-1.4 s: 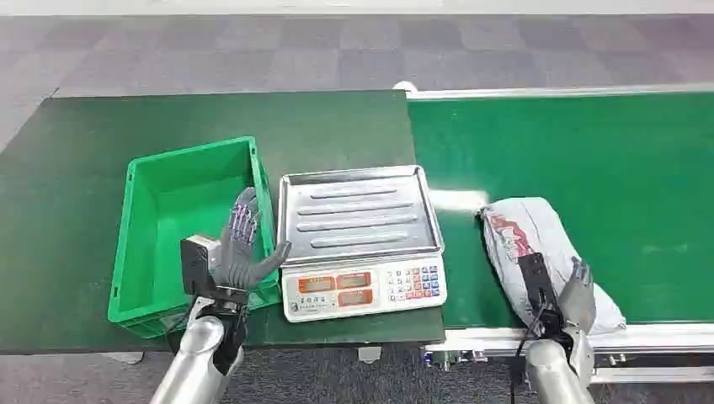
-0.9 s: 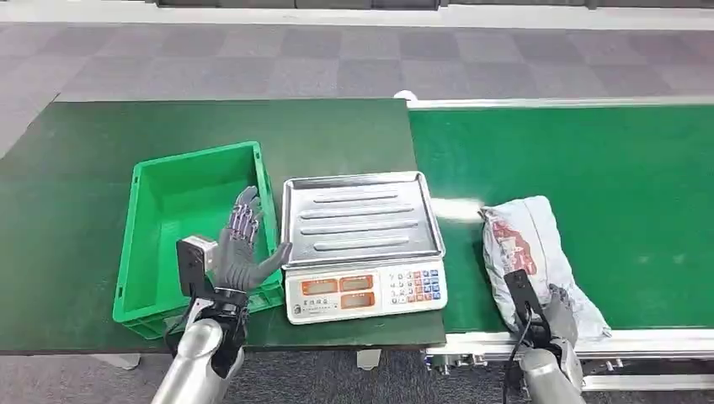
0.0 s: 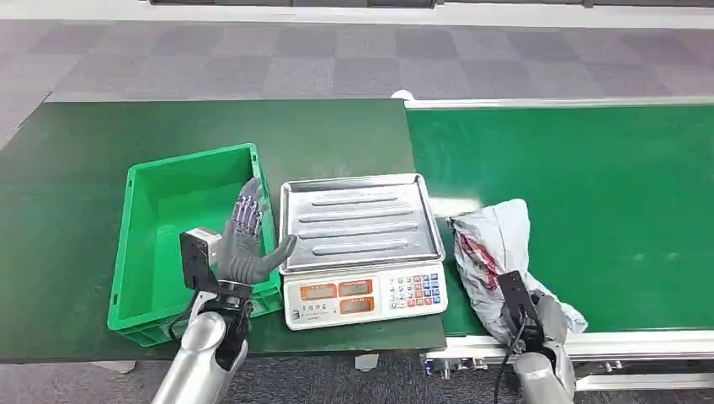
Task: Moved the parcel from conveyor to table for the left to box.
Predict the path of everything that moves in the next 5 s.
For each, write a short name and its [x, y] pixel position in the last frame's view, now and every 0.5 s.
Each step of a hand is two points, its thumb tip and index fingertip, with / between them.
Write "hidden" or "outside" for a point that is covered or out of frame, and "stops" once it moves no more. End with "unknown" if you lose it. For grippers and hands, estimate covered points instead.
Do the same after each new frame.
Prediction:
white plastic parcel with red print: [505, 272] [538, 211] [461, 178] [364, 177] [332, 213] [331, 226] [333, 230] [334, 231] [336, 232] [305, 227] [251, 217]
left robot hand: [293, 237]/[257, 182] [291, 239]/[254, 183] [287, 232]/[249, 172] [282, 224]/[243, 163] [282, 222]/[241, 164] [276, 221]/[230, 167] [258, 221]/[204, 160] [305, 251]/[310, 189] [335, 267]/[366, 227] [310, 259]/[331, 234] [263, 246]/[272, 219]
right robot hand: [512, 297]/[533, 291] [532, 247]/[561, 238] [469, 214]/[495, 194] [394, 205]/[412, 179] [366, 210]/[390, 160] [369, 209]/[389, 162] [424, 195]/[452, 153] [442, 186]/[468, 143] [439, 178]/[461, 132] [440, 187]/[461, 141] [447, 209]/[468, 163]

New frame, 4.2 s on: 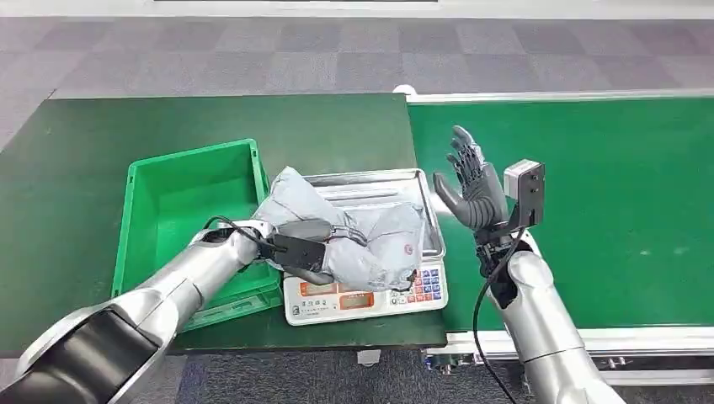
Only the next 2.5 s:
white plastic parcel with red print: [338, 232] [283, 223] [229, 214] [183, 209] [177, 221] [178, 223]
left robot hand: [338, 268]/[366, 242] [291, 254]/[307, 228] [245, 240]/[248, 213] [206, 228]/[200, 197] [208, 229]/[204, 176] [239, 237]/[238, 164]
right robot hand: [435, 174]/[456, 127] [443, 196]/[463, 150] [450, 217]/[471, 172] [456, 234]/[476, 190] [454, 233]/[474, 188] [452, 228]/[473, 183]

